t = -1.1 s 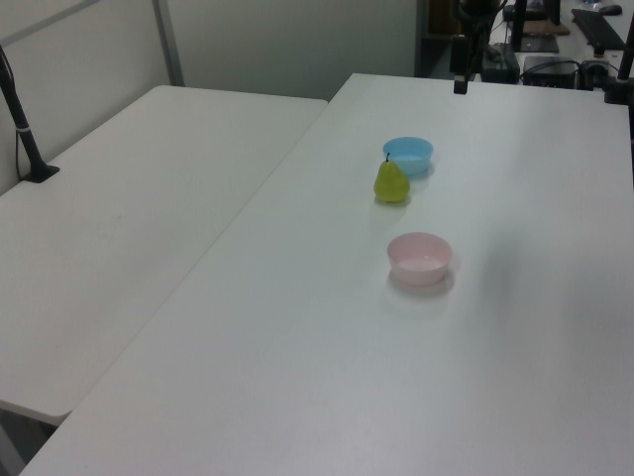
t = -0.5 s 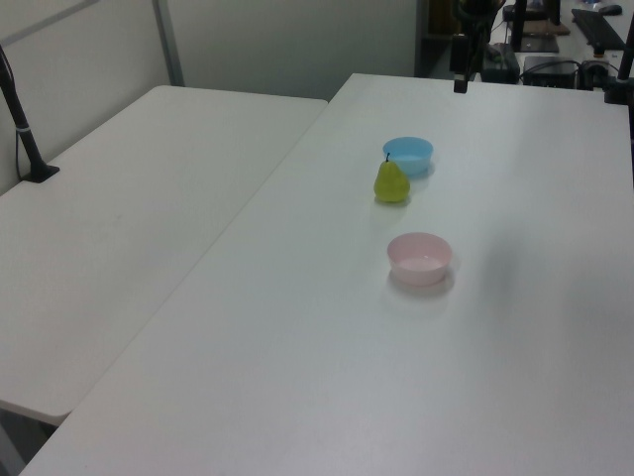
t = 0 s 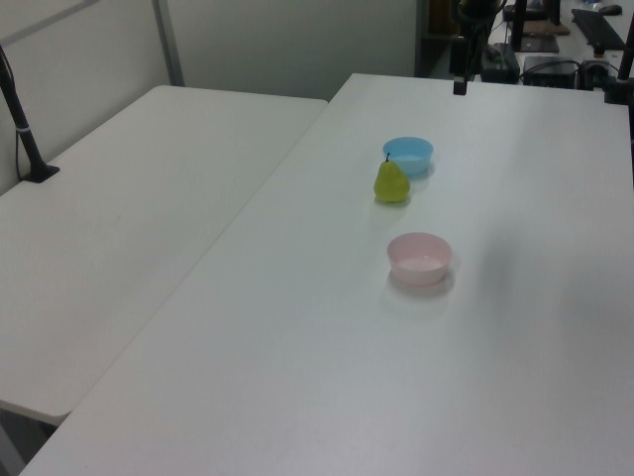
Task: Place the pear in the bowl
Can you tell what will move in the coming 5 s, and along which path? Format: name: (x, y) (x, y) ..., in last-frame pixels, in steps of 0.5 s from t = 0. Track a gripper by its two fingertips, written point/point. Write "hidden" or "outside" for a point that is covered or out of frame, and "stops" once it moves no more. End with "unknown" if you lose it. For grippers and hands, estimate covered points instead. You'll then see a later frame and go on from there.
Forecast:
green pear: (391, 183) (391, 183) (391, 183) (391, 183) (391, 183) (390, 185) (398, 167) (416, 163) (418, 211) (423, 240) (425, 248)
gripper: (473, 75)/(459, 95) (447, 94)/(435, 112) (419, 129)/(408, 148) (402, 161)/(392, 181) (392, 172)/(384, 193) (387, 179)/(382, 192) (394, 158)/(389, 171) (410, 155)/(402, 169) (414, 203)/(405, 219) (418, 230)/(410, 248) (418, 238)/(410, 256)

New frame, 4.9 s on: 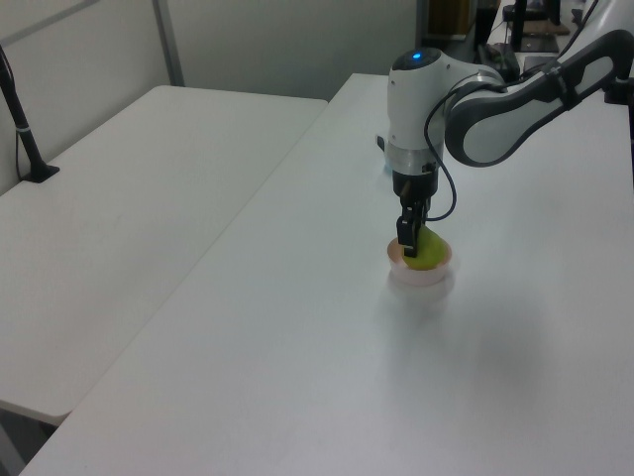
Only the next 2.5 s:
gripper: (418, 238)/(410, 256) (418, 225)/(405, 253) (415, 185)/(399, 210) (432, 132)/(418, 156) (466, 84)/(457, 105) (477, 68)/(468, 89)

